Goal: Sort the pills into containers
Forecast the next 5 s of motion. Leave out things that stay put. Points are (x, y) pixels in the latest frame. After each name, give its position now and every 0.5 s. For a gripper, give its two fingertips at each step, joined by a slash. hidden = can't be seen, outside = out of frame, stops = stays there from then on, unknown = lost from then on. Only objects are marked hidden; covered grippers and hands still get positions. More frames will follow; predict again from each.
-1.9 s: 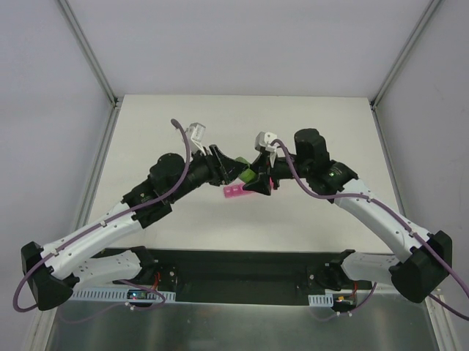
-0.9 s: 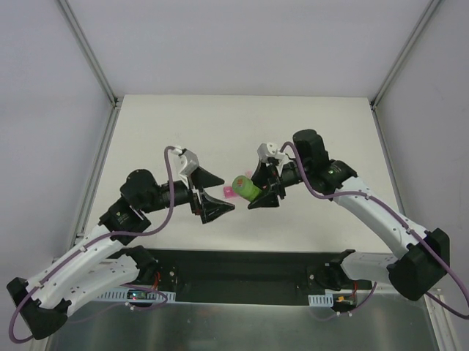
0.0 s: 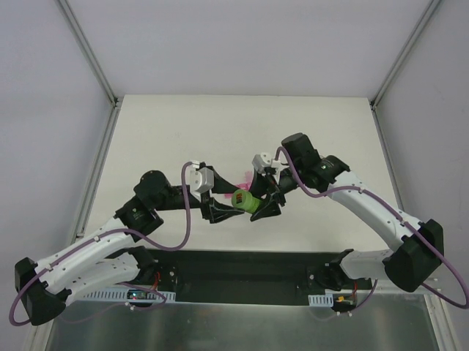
green pill bottle: (254, 204) (251, 196) (248, 183) (248, 183) (250, 194) (251, 201) (252, 208) (248, 193) (246, 184) (248, 181) (251, 201)
green bottle cap: (240, 198) (239, 188) (238, 172) (239, 174) (238, 186) (239, 195) (239, 202) (238, 183) (238, 174) (239, 172) (238, 194)
robot's left gripper: (243, 192)/(244, 209) (241, 186)/(245, 197) (235, 173)/(243, 174) (229, 174)/(243, 173) (227, 188)/(236, 215) (237, 187)/(242, 218) (242, 195)/(243, 210) (236, 180)/(243, 187) (232, 175)/(241, 173) (223, 176)/(242, 175) (225, 191)/(232, 222)
robot's right gripper: (250, 218)/(243, 205) (246, 210)/(242, 196) (242, 192)/(244, 178) (243, 191)/(245, 177) (247, 212)/(243, 198) (249, 221)/(243, 207) (248, 220)/(243, 206) (242, 205)/(240, 192) (240, 195)/(242, 183) (241, 191)/(243, 179) (248, 214)/(243, 201)

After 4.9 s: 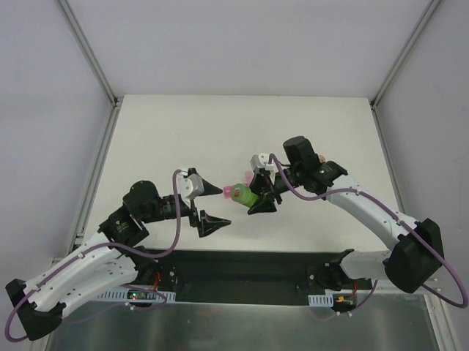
green bottle cap: (238, 193) (239, 201) (239, 203) (240, 201) (241, 195) (238, 190) (237, 189) (236, 192) (236, 195) stops
robot's left gripper: (223, 190)/(231, 220) (234, 187)/(239, 217) (241, 188)/(244, 214) (243, 196)/(244, 210) (243, 192)/(248, 201) (234, 190)/(242, 193) (231, 191)/(247, 190) (222, 195)/(231, 223) (232, 183)/(237, 215) (241, 180)/(245, 209) (242, 192)/(244, 203)
robot's right gripper: (247, 212)/(243, 198) (249, 219)/(244, 206) (249, 221)/(244, 208) (249, 220)/(243, 206) (248, 219)/(244, 206) (244, 210)/(241, 196) (244, 207)/(242, 193) (244, 210)/(241, 196) (245, 213)/(242, 199) stops

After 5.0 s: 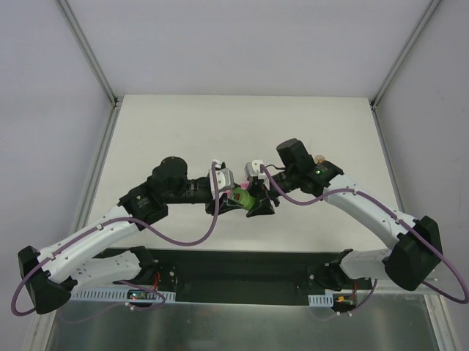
green bottle cap: (237, 195) (238, 195) (237, 195) (236, 196) (236, 196) (235, 196) (236, 196) (236, 195) (231, 190) (217, 183) (188, 190)
robot's left gripper: (242, 191)/(244, 204) (240, 189)/(246, 198) (237, 195)/(246, 196) (235, 195)/(250, 191) (223, 193)/(236, 213) (228, 177)/(236, 207) (238, 185)/(241, 205) (239, 191)/(242, 203) (236, 191)/(241, 199) (217, 180)/(224, 187) (183, 190)/(194, 190)

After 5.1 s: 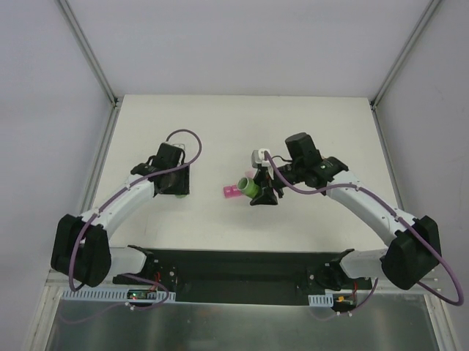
green pill bottle: (252, 190) (259, 184) (264, 183) (267, 176) (270, 180) (269, 180) stops
robot's left gripper: (176, 190)/(188, 190) (170, 188)/(181, 188) (164, 184)/(186, 183) (148, 171)/(176, 174) stops
robot's right gripper: (250, 202)/(248, 189) (257, 195)/(258, 183) (264, 195)/(265, 183) (268, 187)/(269, 175) (273, 194)/(273, 183) (272, 192)/(271, 181) stops

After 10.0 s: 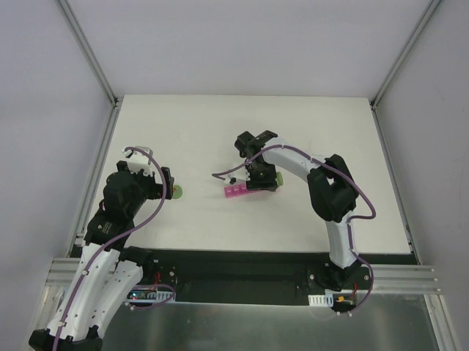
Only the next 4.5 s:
green pill bottle: (265, 180) (265, 179) (265, 180) (267, 178) (267, 177) (267, 175) (262, 175) (254, 169) (252, 159) (254, 154)
robot's left gripper: (145, 172)/(173, 177) (145, 172)/(173, 177) (145, 172)/(173, 177) (145, 172)/(173, 177) (145, 172)/(173, 177) (145, 172)/(173, 178) (155, 172)/(181, 181) (176, 168)/(197, 181) (203, 163)/(216, 179) (231, 147)/(247, 161)
robot's right gripper: (274, 189)/(272, 178) (273, 190)/(271, 178) (273, 190)/(271, 178) (273, 190)/(273, 179) (272, 188)/(272, 176) (270, 188)/(271, 177) (263, 187)/(263, 176) (251, 181)/(252, 169) (243, 173)/(244, 162) (244, 169)/(244, 157)

